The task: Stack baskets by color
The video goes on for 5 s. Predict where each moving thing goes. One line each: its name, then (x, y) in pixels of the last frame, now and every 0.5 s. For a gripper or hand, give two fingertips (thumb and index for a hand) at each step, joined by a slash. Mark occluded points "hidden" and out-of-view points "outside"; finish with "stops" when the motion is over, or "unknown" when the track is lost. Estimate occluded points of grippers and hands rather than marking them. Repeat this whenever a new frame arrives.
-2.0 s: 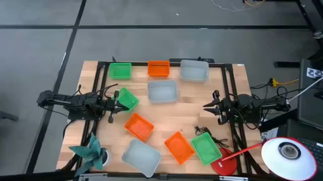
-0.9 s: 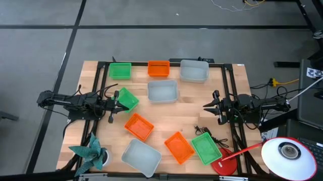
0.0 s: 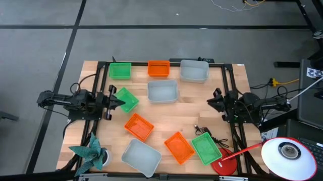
grey plastic basket: (163, 92) (163, 92) (163, 92) (163, 92) (163, 92) (162, 92) (161, 93) (185, 64) (198, 58) (196, 65) (195, 67)
robot's left gripper: (125, 102)/(125, 102) (120, 100)/(120, 100) (120, 89)/(120, 89) (121, 89)/(121, 89) (122, 90)/(122, 90) stops
robot's right gripper: (208, 103)/(207, 100) (209, 98)/(208, 95) (177, 87)/(178, 84) (159, 92)/(159, 89) (159, 101)/(160, 94) (162, 107)/(163, 100) (162, 106)/(162, 106) (182, 74)/(182, 74) (199, 69)/(199, 69) (195, 76)/(195, 76) (195, 77)/(195, 77)

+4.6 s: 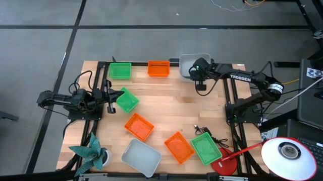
orange plastic basket: (139, 127) (139, 127) (139, 127) (139, 127) (139, 127) (139, 127) (139, 127) (139, 127) (139, 127) (142, 122) (154, 98)
robot's left gripper: (124, 91)/(124, 91) (124, 91)/(124, 91) (124, 91)/(124, 91) (124, 91)/(124, 91) (124, 91)/(124, 91) (127, 91)/(127, 91) (132, 115)/(132, 115) (139, 125)/(139, 125) (143, 124)/(143, 124) (145, 120)/(145, 120) (151, 92)/(151, 92)
robot's right gripper: (195, 77)/(195, 77) (195, 76)/(195, 76) (194, 78)/(194, 76) (190, 75)/(190, 72) (183, 94)/(183, 92) (183, 108)/(182, 106) (182, 108)/(182, 106) (182, 107)/(182, 105) (186, 113)/(186, 111) stops

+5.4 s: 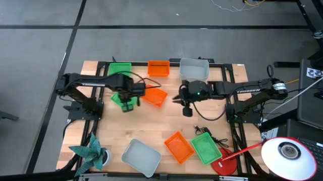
orange plastic basket: (154, 96) (153, 96) (153, 96) (153, 96) (153, 96) (153, 96) (153, 96) (151, 89) (154, 59) (160, 59) (160, 62)
robot's left gripper: (126, 99)/(126, 99) (118, 103)/(118, 103) (124, 107)/(124, 107) (130, 113)/(130, 113) (131, 117)/(131, 117) stops
robot's right gripper: (172, 102)/(172, 100) (160, 90)/(160, 85) (154, 93)/(155, 87) (157, 90)/(160, 85) (158, 91)/(161, 86) (158, 93)/(161, 88) (159, 94)/(161, 91) (154, 85)/(154, 85) (160, 48)/(160, 48) (163, 56)/(163, 56) (162, 58)/(162, 58)

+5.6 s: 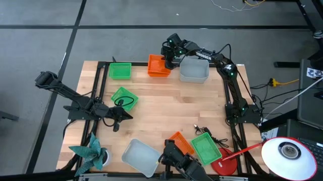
human hand: outside outside outside (170, 172)/(171, 158) (172, 173)/(172, 160) (171, 179)/(170, 171) outside outside outside (168, 180)/(169, 174) outside
robot's right gripper: (162, 59)/(162, 59) (162, 61)/(162, 59) (159, 61)/(159, 59) (158, 55)/(159, 53) (161, 59)/(161, 57) (159, 77)/(159, 75) (159, 80)/(159, 79) (155, 77)/(155, 76) (157, 81)/(157, 80) (156, 77)/(157, 76) (151, 81)/(151, 80)

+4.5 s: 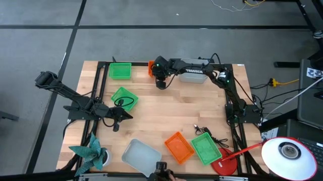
green plastic basket: (206, 148) (206, 148) (206, 148) (206, 148) (206, 148) (206, 148) (205, 148) (204, 148) (203, 148) (194, 135) (181, 119)
robot's right gripper: (156, 77)/(157, 76) (151, 81)/(151, 80) (167, 100)/(167, 98) (183, 117)/(183, 115) (201, 137)/(201, 135) (211, 138)/(212, 137) (208, 139)/(209, 138) (205, 139)/(206, 138) (202, 147)/(203, 146) (192, 137)/(193, 136) (178, 117)/(179, 116)

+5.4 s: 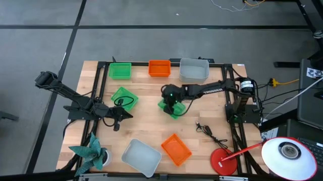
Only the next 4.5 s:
orange plastic basket: (176, 149) (176, 149) (176, 149) (176, 149) (176, 149) (176, 149) (177, 148) (178, 144) (179, 132) (183, 107)
green plastic basket: (172, 107) (166, 104) (160, 102) (159, 101) (159, 101) (159, 101) (159, 101) (159, 101) (159, 101) (157, 98)
robot's right gripper: (163, 103)/(163, 102) (167, 107)/(167, 106) (148, 100)/(148, 99) (165, 108)/(165, 107) (175, 120)/(175, 118) (176, 146)/(176, 144) (172, 158)/(172, 157) (175, 147)/(175, 147) (178, 129)/(178, 129) (182, 104)/(182, 104)

